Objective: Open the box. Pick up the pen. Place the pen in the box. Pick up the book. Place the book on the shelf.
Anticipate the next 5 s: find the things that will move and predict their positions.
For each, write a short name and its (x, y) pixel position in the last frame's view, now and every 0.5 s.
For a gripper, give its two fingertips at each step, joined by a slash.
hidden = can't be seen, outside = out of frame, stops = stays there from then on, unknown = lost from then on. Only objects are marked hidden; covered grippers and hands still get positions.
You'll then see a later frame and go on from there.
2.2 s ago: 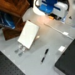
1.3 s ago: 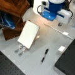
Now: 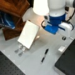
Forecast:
gripper: (54, 34)/(63, 39) (55, 39)/(63, 44) (54, 43)/(62, 47) (54, 47)/(62, 49) (57, 49)/(64, 50) (59, 50)/(66, 50) (60, 51)/(68, 51) (60, 51)/(67, 51) (61, 51)/(64, 51) (63, 51)/(63, 51) (63, 49)/(64, 49)

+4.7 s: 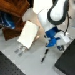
black box lid with white tab: (70, 60) (71, 59) (72, 59) (73, 60) (74, 62) (74, 63) hidden hidden hidden hidden hidden
gripper: (63, 51)/(63, 51) (64, 47)/(65, 47) (66, 47)/(67, 47) (70, 46)/(71, 46) outside outside outside outside outside outside outside

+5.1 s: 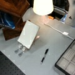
gripper: outside outside outside outside outside outside (70, 37)/outside (63, 33)/outside (55, 31)/(68, 35) (49, 32)/(61, 36) (44, 33)/(56, 37)

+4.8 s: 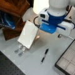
gripper: (47, 32)/(58, 37) (42, 34)/(54, 38) (38, 39)/(50, 39) (39, 43)/(51, 41) (41, 46)/(52, 43) (41, 49)/(52, 46) (41, 53)/(51, 51) (40, 56)/(50, 54) (40, 56)/(50, 55) stops

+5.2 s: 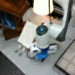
black pen: (45, 56) (44, 56) (45, 55) (47, 52) (48, 47) (52, 46) (61, 47) (68, 49) (74, 53) (74, 56) (74, 59)
gripper: (40, 56)/(48, 55) (43, 56)/(45, 56) (44, 56)/(46, 55) (46, 51)/(48, 51) (48, 47)/(49, 47) (51, 46)/(53, 46) (60, 46)/(61, 47) (68, 48)/(70, 49) (74, 51)/outside outside outside

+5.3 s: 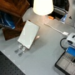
black pen: (74, 60) (74, 61) (74, 63) stops
gripper: outside (73, 53)/outside (72, 51)/outside (68, 48)/outside (61, 44)/(72, 50) (56, 40)/(67, 46) (49, 35)/(60, 40) (44, 31)/(54, 37) (41, 29)/(50, 35) (40, 27)/(48, 34) (40, 26)/(47, 33)

